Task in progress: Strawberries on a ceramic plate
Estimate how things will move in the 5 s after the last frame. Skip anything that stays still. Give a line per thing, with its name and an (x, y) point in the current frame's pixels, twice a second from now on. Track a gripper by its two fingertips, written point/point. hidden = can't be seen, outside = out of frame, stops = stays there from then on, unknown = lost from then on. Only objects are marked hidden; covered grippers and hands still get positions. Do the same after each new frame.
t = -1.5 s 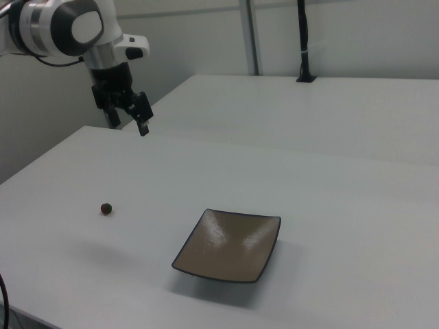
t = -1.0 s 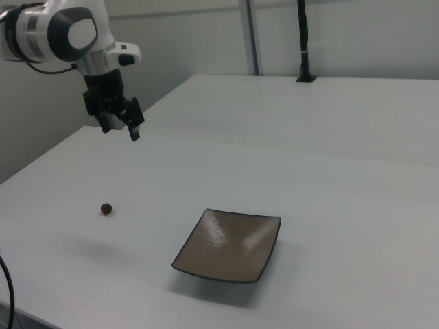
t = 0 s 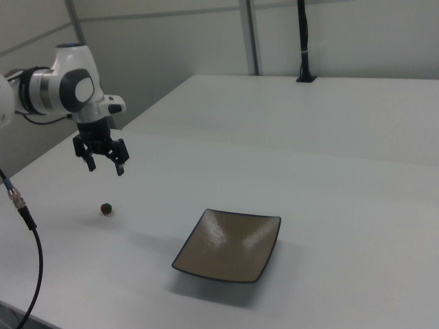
small red strawberry: (106, 209) (106, 209) (106, 209) (106, 209) (106, 209) (106, 207) (107, 190) (107, 173) (109, 157) (134, 161) (158, 166)
gripper: (121, 174)/(95, 170) (118, 186)/(92, 182) (120, 198)/(94, 197) (118, 209)/(93, 209) (116, 212)/(97, 212) (114, 213)/(100, 213) (113, 213)/(102, 213) (114, 190)/(103, 190) (116, 162)/(104, 161) (138, 155)/(124, 154) (172, 161)/(158, 160)

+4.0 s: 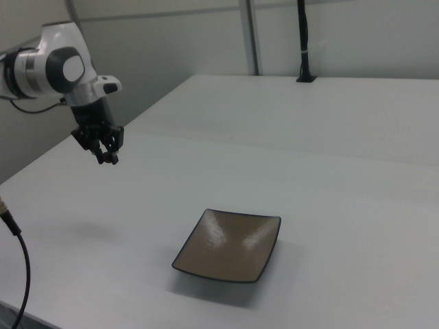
small red strawberry: (108, 157) (132, 161) (157, 165) (181, 170) (197, 190) (211, 212) (226, 233) (226, 242) stops
gripper: (116, 163)/(104, 162) (135, 155)/(122, 154) (171, 161)/(156, 160) (191, 175)/(176, 174) (216, 201)/(202, 200) (231, 227)/(216, 226) (236, 242)/(222, 241) (244, 240)/(213, 239) (236, 202)/(201, 200) (210, 159)/(174, 156) (176, 143)/(144, 138)

